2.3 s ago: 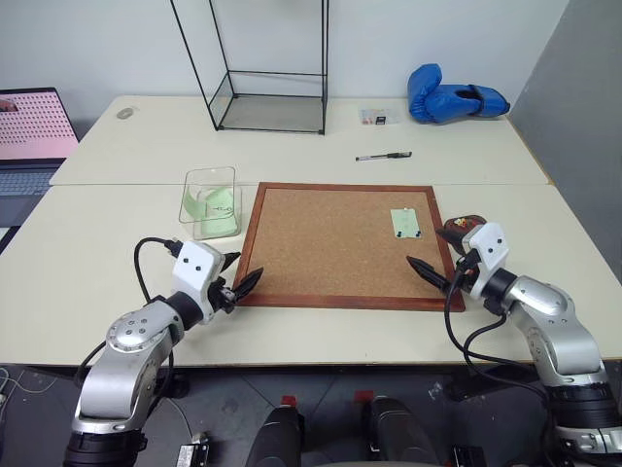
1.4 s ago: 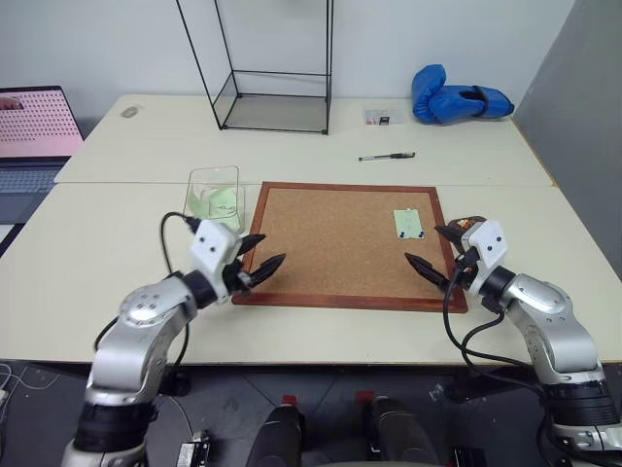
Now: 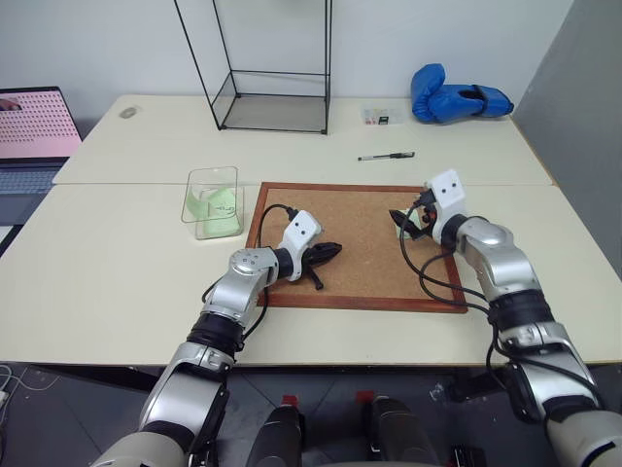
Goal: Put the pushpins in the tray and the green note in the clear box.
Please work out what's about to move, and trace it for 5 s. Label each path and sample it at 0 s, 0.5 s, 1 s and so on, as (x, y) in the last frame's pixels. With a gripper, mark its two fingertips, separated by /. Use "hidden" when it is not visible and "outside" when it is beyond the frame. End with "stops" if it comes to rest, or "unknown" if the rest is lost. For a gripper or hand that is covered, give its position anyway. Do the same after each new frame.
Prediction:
right gripper: (389, 210)/(423, 194) (398, 212)/(412, 204) (403, 209)/(406, 207) (405, 196)/(408, 194) (426, 207)/(429, 205) (446, 219)/(449, 217) (459, 232)/(468, 224) (424, 242)/(446, 223) (411, 239)/(422, 229) (414, 233)/(418, 230) (415, 230)/(417, 228)

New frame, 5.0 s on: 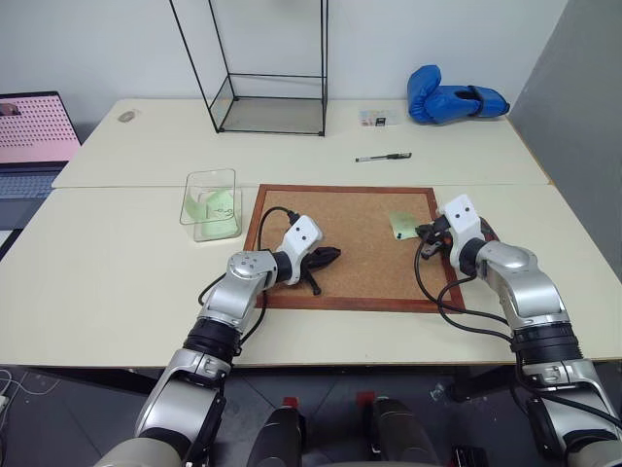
green note: (404, 225) (405, 226) (407, 226) (407, 226) (407, 226) (407, 226) (407, 226) (407, 221) (407, 219) (412, 215) (416, 210)
right gripper: (415, 230)/(417, 228) (416, 228)/(418, 226) (424, 226)/(426, 224) (451, 230)/(454, 228) (468, 238)/(478, 228) (467, 242)/(486, 224) (425, 254)/(441, 237) (404, 244)/(412, 235) (396, 232)/(399, 230) (397, 226)/(400, 224) (398, 223)/(400, 221)

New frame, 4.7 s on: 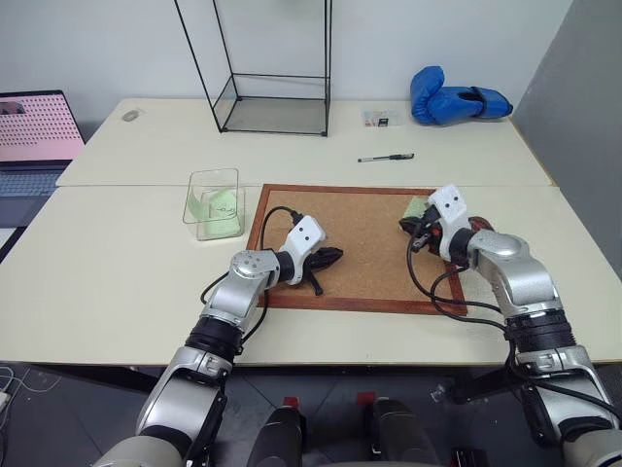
green note: (416, 211) (416, 209) (407, 215) (398, 223) (391, 227) (389, 226) (385, 227) (386, 240) (374, 233) (368, 227) (359, 219)
black pushpin: (401, 223) (400, 223) (392, 229) (383, 237) (378, 242) hidden hidden (384, 220) hidden hidden hidden
left gripper: (343, 250)/(344, 252) (343, 250)/(344, 252) (351, 236)/(359, 244) (363, 219)/(380, 235) (374, 209)/(394, 228) (381, 220)/(391, 230) (385, 232)/(387, 234) (386, 232)/(388, 234) (375, 227)/(376, 229) (369, 223)/(370, 225) (359, 213)/(361, 215)
right gripper: (398, 223)/(400, 221) (398, 223)/(399, 221) (389, 230)/(391, 228) (380, 238)/(382, 236) (375, 243)/(377, 241) (374, 241)/(376, 239) (373, 233)/(375, 231) (381, 221)/(383, 218) (449, 224)/(451, 221) (475, 237)/(480, 232) (460, 233)/(478, 216)

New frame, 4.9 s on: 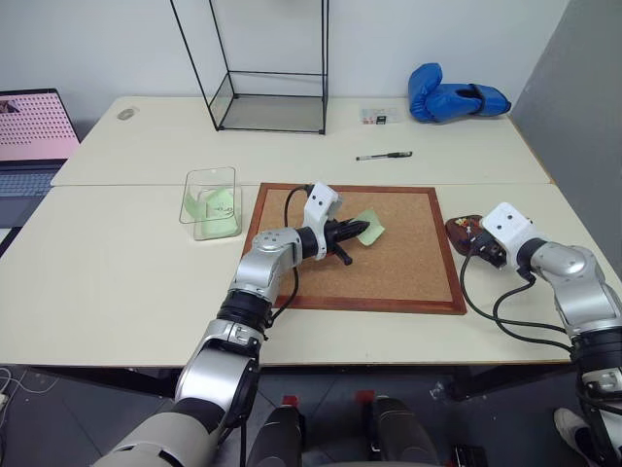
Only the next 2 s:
green note: (368, 227) (320, 186) (226, 193) (211, 200) (216, 205)
left gripper: (369, 222)/(370, 224) (320, 178)/(322, 181) (227, 180)/(229, 183) (195, 179)/(218, 180) (191, 159)/(233, 160)
right gripper: (466, 239)/(480, 226) (439, 210)/(469, 177) (364, 238)/(381, 198) (345, 244)/(360, 203) (342, 240)/(358, 200)

